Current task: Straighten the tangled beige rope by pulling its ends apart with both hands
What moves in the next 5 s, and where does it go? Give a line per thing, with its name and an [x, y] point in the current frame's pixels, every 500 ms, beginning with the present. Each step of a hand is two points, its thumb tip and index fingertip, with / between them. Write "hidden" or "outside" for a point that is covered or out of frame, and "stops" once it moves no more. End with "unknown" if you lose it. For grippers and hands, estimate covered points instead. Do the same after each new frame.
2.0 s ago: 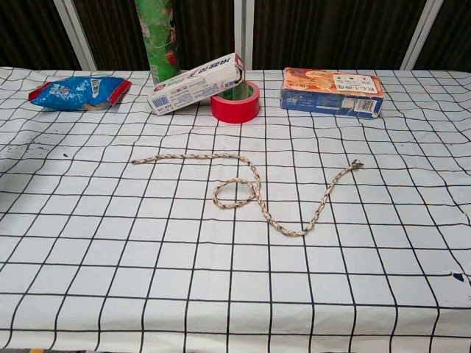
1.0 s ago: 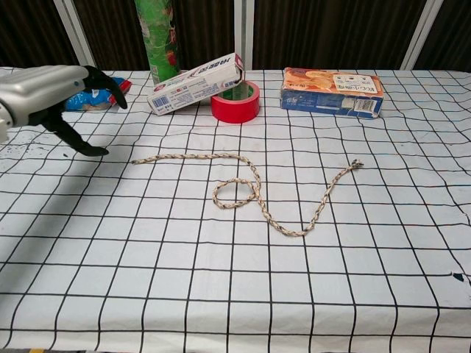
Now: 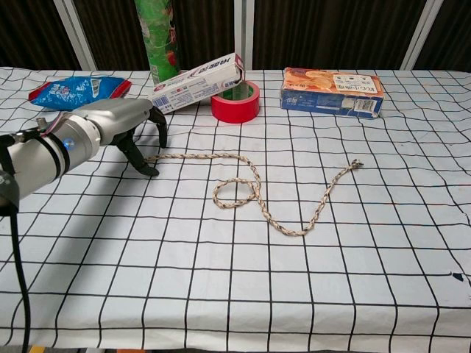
left robot hand: [158, 174]/[163, 147] [159, 161]/[161, 147] [156, 160]/[158, 148] [158, 163]/[159, 153] [160, 160]/[159, 152] [160, 160]/[158, 152] [163, 156]/[160, 148] [160, 150]/[158, 143] [154, 146]/[150, 138] stops
right robot hand: outside outside outside outside outside outside outside outside outside [470, 157]/[463, 110] [411, 171]/[382, 127]

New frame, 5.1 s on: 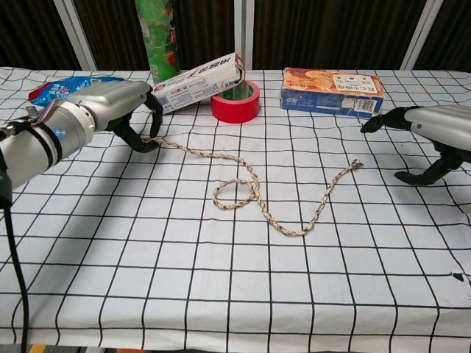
beige braided rope: [249, 186] [249, 186] [248, 186] [248, 186] [247, 187] [247, 187] [247, 187] [249, 186] [254, 184] [264, 181] [273, 179]
left robot hand: [158, 144]/[152, 137] [154, 143]/[149, 136] [152, 142]/[147, 135] [150, 142]/[145, 135] [149, 142]/[143, 135] [148, 142]/[142, 135] [146, 141]/[141, 134] [143, 138]/[137, 131] [134, 134]/[128, 127] [115, 131]/[109, 124] [100, 131]/[93, 124]
right robot hand: [396, 175]/[362, 132] [365, 180]/[337, 151] [350, 182]/[330, 165] [346, 181]/[332, 170] [343, 181]/[336, 175] [342, 180]/[338, 175] [345, 177]/[342, 173] [353, 171]/[350, 166] [380, 172]/[377, 167] [417, 171]/[415, 166] [446, 172]/[445, 167]

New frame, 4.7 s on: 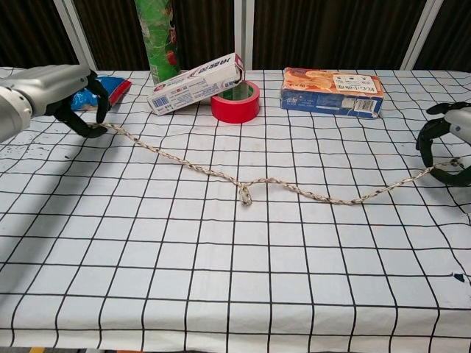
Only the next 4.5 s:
beige braided rope: [268, 179] [277, 178] [284, 171] [286, 164] [285, 172] [284, 182] stops
left robot hand: [106, 129]/[99, 123] [96, 132]/[89, 125] [84, 134]/[76, 128] [76, 138]/[69, 132] [74, 143]/[67, 136] [69, 140]/[67, 124] [50, 127]/[57, 95] [35, 123]/[40, 85] outside outside
right robot hand: [431, 171]/[429, 166] [456, 172]/[455, 167] outside outside outside outside outside outside outside outside

